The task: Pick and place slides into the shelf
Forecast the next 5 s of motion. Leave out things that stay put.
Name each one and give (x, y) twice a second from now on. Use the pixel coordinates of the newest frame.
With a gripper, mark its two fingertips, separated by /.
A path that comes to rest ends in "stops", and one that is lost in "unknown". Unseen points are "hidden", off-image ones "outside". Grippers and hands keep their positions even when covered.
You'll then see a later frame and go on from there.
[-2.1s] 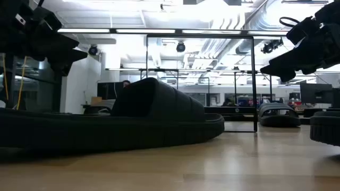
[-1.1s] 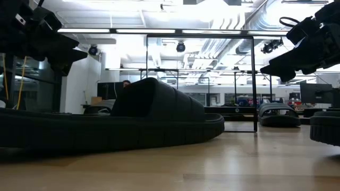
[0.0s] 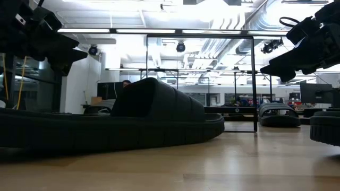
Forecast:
robot's left gripper: (87, 56)/(80, 48) (87, 56)/(80, 48) (87, 56)/(80, 48) (87, 56)/(80, 48) (87, 56)/(80, 48) (87, 56)/(80, 48) (87, 56)/(80, 48) (87, 56)/(80, 46) (87, 56)/(80, 47) (88, 57)/(83, 47) (92, 25)/(89, 14)
robot's right gripper: (268, 66)/(260, 72) (268, 66)/(260, 72) (268, 66)/(260, 72) (268, 66)/(260, 72) (268, 66)/(260, 72) (268, 66)/(260, 72) (268, 66)/(260, 72) (268, 66)/(260, 72) (268, 65)/(260, 72) (267, 63)/(260, 70) (258, 44)/(254, 50)

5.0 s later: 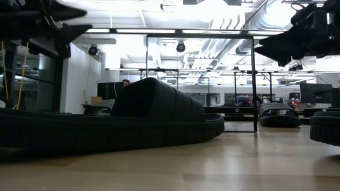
robot's left gripper: (92, 25)/(89, 14) (91, 21)/(88, 10) (91, 22)/(88, 11) (89, 30)/(89, 21) (89, 31)/(89, 23) (88, 35)/(89, 28) stops
robot's right gripper: (258, 44)/(254, 50) (268, 30)/(258, 40) (266, 24)/(257, 35) (260, 43)/(256, 51) (263, 70)/(261, 73) (260, 83)/(260, 79) (258, 94)/(259, 87) (271, 96)/(273, 90) (277, 108)/(277, 99) (280, 115)/(281, 104) (283, 114)/(285, 104)

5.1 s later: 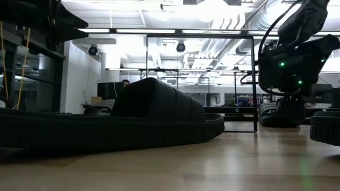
black slide sandal: (279, 115) (279, 115) (278, 113) (262, 92) (233, 55) (211, 24) (195, 7) (185, 0) (183, 0) (181, 0) (178, 0)
robot's left gripper: (88, 35)/(89, 28) (88, 35)/(89, 28) (88, 35)/(89, 28) (89, 34)/(89, 28) (91, 23)/(88, 14) (103, 20)/(97, 14) (118, 17)/(110, 12) (125, 6)/outside (142, 4)/outside outside outside
robot's right gripper: (283, 114)/(285, 104) (285, 110)/(285, 109) (285, 109)/(285, 109) (269, 89)/(269, 89) (242, 56)/(242, 56) (228, 28)/(228, 28) outside outside outside (211, 3)/(211, 3) (211, 2)/(211, 2)

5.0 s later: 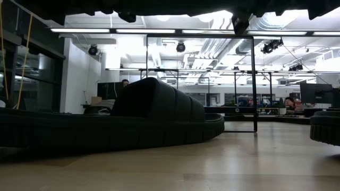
black slide sandal: (178, 0) (176, 6) (173, 12) (171, 15) (166, 21) (162, 36) (168, 51) (174, 61) (180, 68) (185, 78) (183, 80)
black metal frame shelf: (202, 83) (200, 83) (198, 83) (190, 83) stops
robot's left gripper: outside outside (143, 12)/(142, 12) (133, 6)/(132, 6) (137, 8)/(136, 10) (142, 28)/(141, 29) (150, 45)/(149, 47) (154, 58)/(153, 60) (163, 67)/(163, 69) (164, 79)/(164, 81) (165, 77)/(164, 79)
robot's right gripper: (211, 2)/(211, 2) (211, 2)/(211, 3) (211, 5)/(209, 14) (211, 12)/(210, 21) (211, 11)/(210, 21) (219, 2)/(218, 12) (219, 3)/(218, 13) (219, 4)/(218, 14) (218, 6)/(218, 16) (215, 16)/(214, 26) (214, 16)/(214, 25)

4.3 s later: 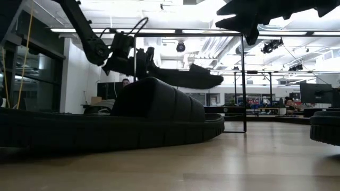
black slide sandal: (185, 77) (184, 79) (182, 81) (181, 86) (180, 91) (183, 94) (186, 96) (188, 99) (183, 101) (180, 102) (180, 102)
robot's left gripper: (167, 76)/(166, 78) (164, 78)/(163, 80) (165, 78)/(164, 80) (164, 79)/(163, 83) (164, 81)/(162, 86) (168, 83)/(167, 88) (172, 81)/(171, 91) (172, 85)/(170, 96) (166, 90)/(165, 95) (167, 83)/(165, 85) (172, 68)/(170, 69)
robot's right gripper: (215, 16)/(215, 25) (214, 15)/(214, 25) (214, 16)/(214, 25) (214, 16)/(214, 25) (214, 16)/(214, 25) (214, 15)/(214, 25) (214, 15)/(214, 25) (214, 15)/(214, 25) (214, 15)/(214, 25) (214, 32)/(215, 40) (214, 55)/(216, 58)

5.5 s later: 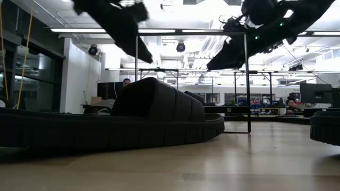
robot's left gripper: (151, 62)/(150, 59) (136, 27)/(136, 15) (131, 38)/(130, 28) (131, 38)/(130, 28) (131, 38)/(130, 28) (131, 38)/(130, 28) (131, 38)/(130, 28) (130, 39)/(129, 28) (127, 46)/(126, 35) (127, 45)/(126, 35) (129, 41)/(125, 30)
robot's right gripper: (206, 66)/(208, 69) (197, 85)/(198, 86) (177, 98)/(178, 98) (182, 101)/(184, 100) (185, 101)/(188, 100) (184, 99)/(188, 98) (181, 95)/(184, 95) (178, 96)/(181, 97) (179, 89)/(182, 90) (194, 70)/(196, 72) (203, 53)/(202, 57)

